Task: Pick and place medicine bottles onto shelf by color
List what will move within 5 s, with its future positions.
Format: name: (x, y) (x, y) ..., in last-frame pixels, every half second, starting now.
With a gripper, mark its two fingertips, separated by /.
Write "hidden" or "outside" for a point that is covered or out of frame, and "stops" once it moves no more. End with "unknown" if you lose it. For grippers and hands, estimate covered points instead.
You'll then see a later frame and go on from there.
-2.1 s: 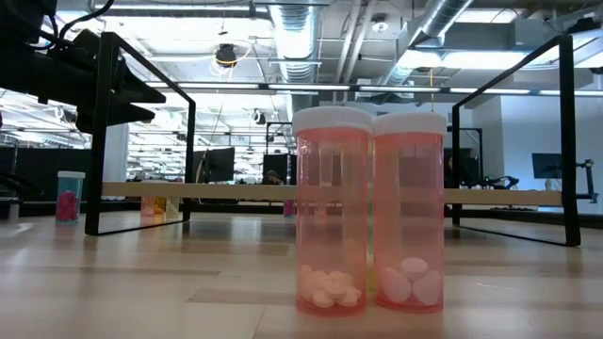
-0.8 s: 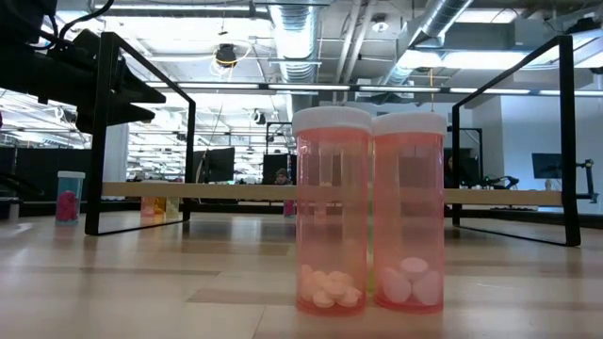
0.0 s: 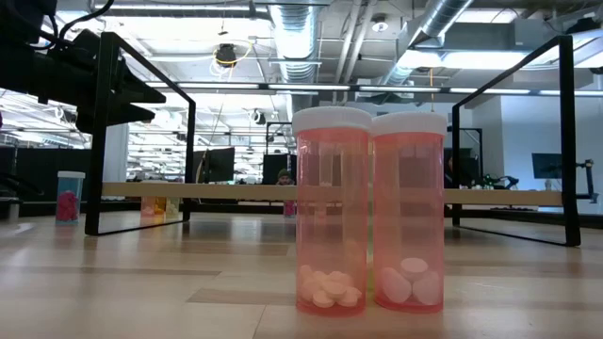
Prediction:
robot's right gripper: outside outside outside outside outside outside outside outside outside outside (557, 45)/(573, 57)

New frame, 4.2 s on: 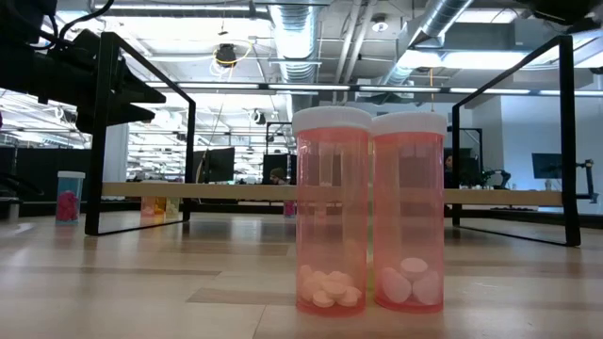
robot's right gripper: outside outside (521, 50)/(535, 61) (424, 90)/(435, 97) (410, 123)/(414, 127) (407, 143)/(410, 146) (403, 142)/(406, 146) (409, 154)/(412, 158) (400, 157)/(402, 161) (398, 157)/(400, 161) (404, 147)/(408, 153)

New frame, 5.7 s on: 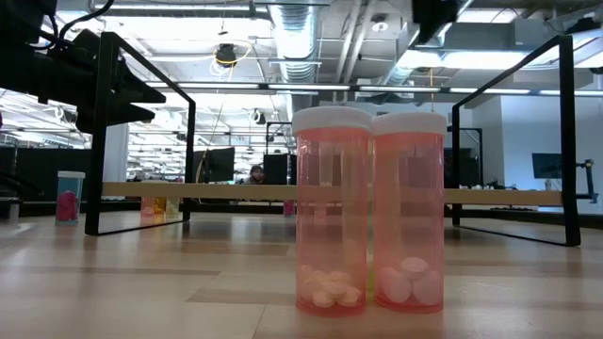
robot's right gripper: (417, 24)/(423, 44) outside outside outside outside outside outside outside outside outside outside

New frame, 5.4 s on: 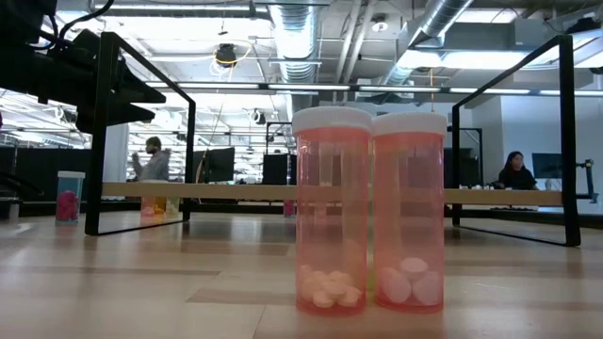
pink medicine bottle: hidden hidden hidden (442, 95) (451, 143) hidden hidden hidden hidden hidden hidden
robot's right gripper: outside outside (443, 61)/(453, 71) (446, 78)/(442, 88) (455, 129)/(447, 134) (456, 149)/(449, 153) (433, 152)/(428, 156) (432, 152)/(426, 156) (432, 151)/(425, 156) (433, 150)/(425, 157) (438, 141)/(429, 148)

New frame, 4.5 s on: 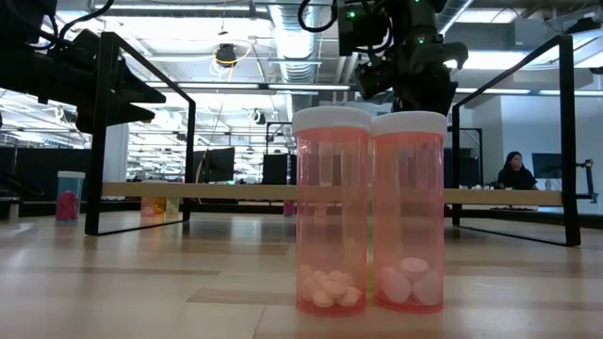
robot's right gripper: (433, 150)/(425, 157) (438, 141)/(429, 148) (409, 98)/(412, 107) (388, 88)/(405, 97) (333, 87)/(356, 97) (292, 124)/(315, 133) (306, 153)/(327, 158) (306, 158)/(325, 162) (308, 179)/(327, 183) (304, 178)/(323, 182) (303, 181)/(321, 186)

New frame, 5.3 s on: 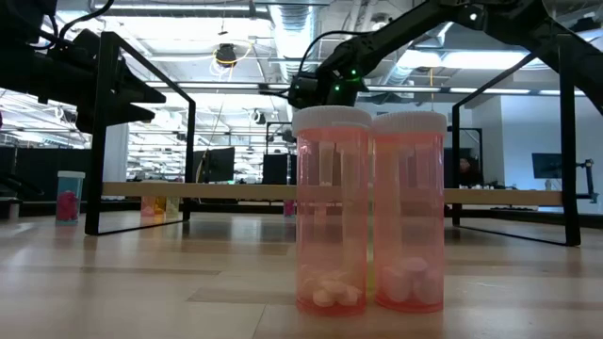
pink medicine bottle: hidden hidden hidden hidden hidden hidden hidden hidden (347, 91) (380, 61) (445, 64)
robot's right gripper: (306, 187)/(324, 191) (305, 186)/(323, 190) (307, 186)/(319, 189) (304, 186)/(323, 190) (302, 193)/(322, 198) (304, 193)/(316, 196) (307, 183)/(320, 185) (318, 143)/(331, 146) (335, 79)/(349, 85) (383, 64)/(397, 69) (447, 58)/(463, 64)

